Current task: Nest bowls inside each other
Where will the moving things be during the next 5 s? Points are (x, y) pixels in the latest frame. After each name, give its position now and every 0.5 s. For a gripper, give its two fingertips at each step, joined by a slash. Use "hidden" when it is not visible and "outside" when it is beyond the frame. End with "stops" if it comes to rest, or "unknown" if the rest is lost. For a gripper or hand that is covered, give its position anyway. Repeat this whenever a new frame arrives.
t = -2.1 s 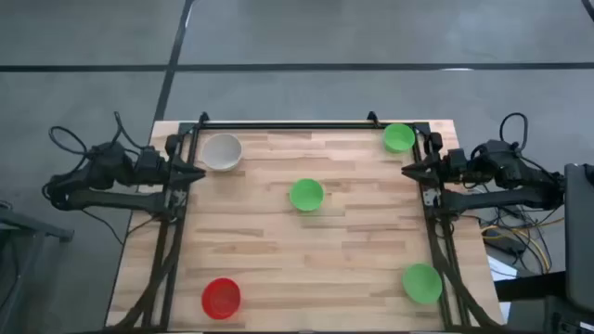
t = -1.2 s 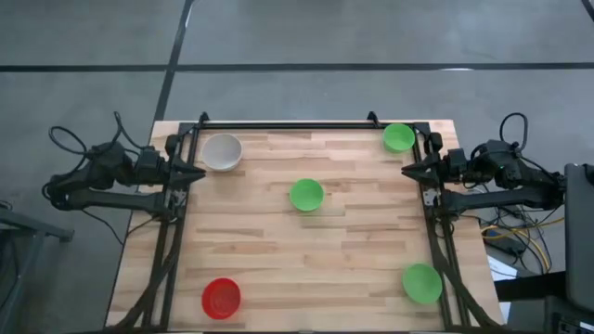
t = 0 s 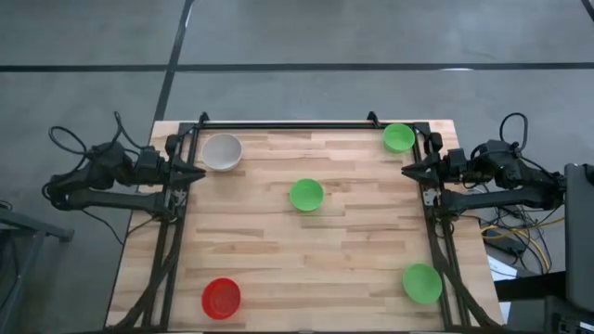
robot's left gripper: (213, 173)/(212, 175) (213, 172)/(212, 175) (213, 173)/(212, 175) (213, 172)/(212, 175) (212, 170)/(212, 173) (212, 170)/(212, 173) (214, 166)/(214, 168) (214, 169)/(214, 171) (214, 165)/(214, 168) (224, 164)/(224, 167) (241, 160)/(242, 161)

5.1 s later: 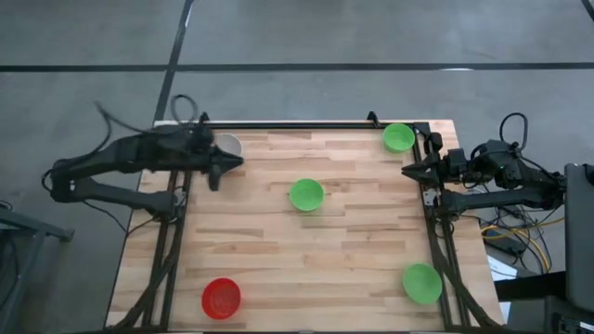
robot's left gripper: (247, 159)/(248, 161) (269, 159)/(270, 160) (279, 159)/(280, 160) (287, 166)/(289, 167) (286, 178)/(287, 178) (288, 185)/(291, 185) (290, 186)/(292, 186) (288, 184)/(293, 183) (294, 181)/(299, 181) (295, 185)/(299, 186) (290, 192)/(295, 193)

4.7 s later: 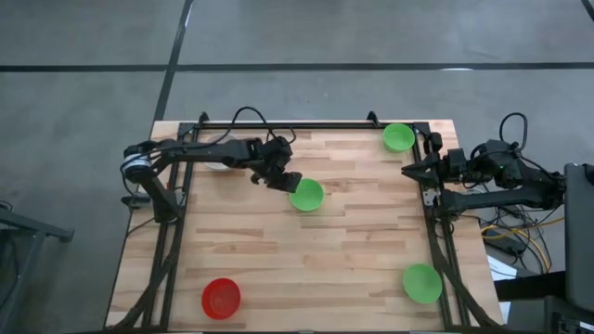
green bowl: (306, 195) (306, 195) (309, 194) (310, 194) (310, 194) (310, 194) (305, 190) (297, 184) (290, 178) (274, 174) (267, 169)
robot's left gripper: (291, 189)/(296, 189) (292, 194)/(297, 195) (292, 198)/(298, 198) (293, 197)/(299, 196) (293, 196)/(298, 195) (296, 198)/(301, 196) (298, 197)/(299, 197) (297, 190)/(297, 190) (275, 178)/(276, 178) (259, 174)/(259, 174) (254, 169)/(254, 169)

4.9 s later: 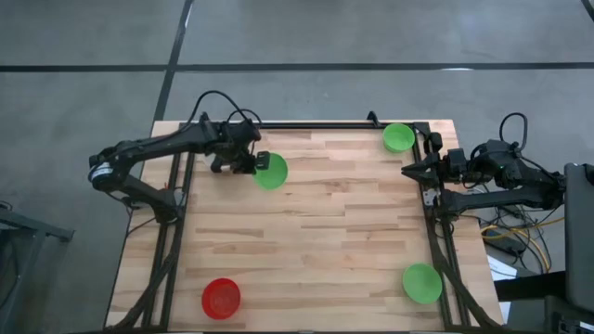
green bowl: (269, 171) (258, 161) (250, 162) (240, 160) (226, 153) stops
robot's left gripper: (255, 170)/(255, 170) (244, 163)/(244, 163) (239, 168)/(239, 168) (233, 162)/(233, 162) (216, 158)/(216, 157) (209, 157)/(209, 157) (207, 155)/(207, 155) (204, 153)/(205, 153) (207, 155)/(208, 155) stops

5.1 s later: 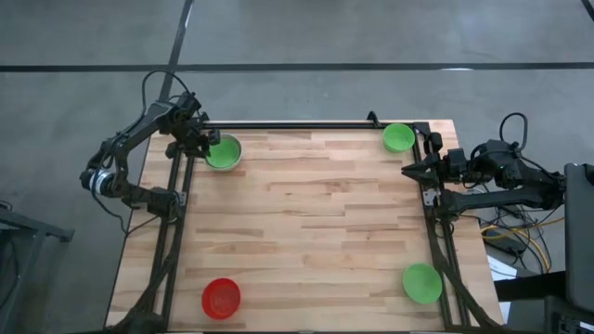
robot's left gripper: (206, 155)/(211, 154) (211, 152)/(215, 150) (219, 145)/(222, 144) (235, 147)/(238, 146) (234, 167)/(238, 168) (242, 173)/(245, 175) (245, 173)/(247, 176) (238, 168)/(239, 172) stops

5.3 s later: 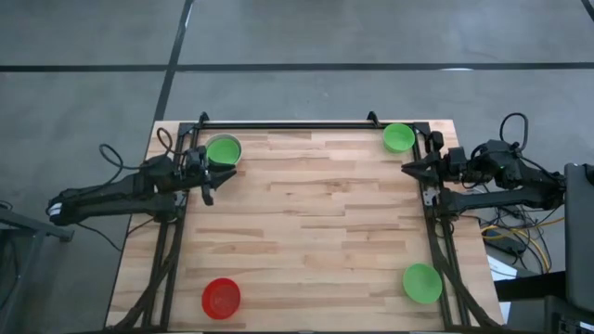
robot's right gripper: (399, 169)/(399, 167) (395, 155)/(395, 153) (399, 145)/(400, 144) (396, 138)/(397, 137) (387, 132)/(388, 132) (386, 136)/(387, 136) (389, 136)/(390, 136) (387, 137)/(388, 137) (390, 134)/(392, 134) (390, 133)/(392, 133) (385, 137)/(391, 138)

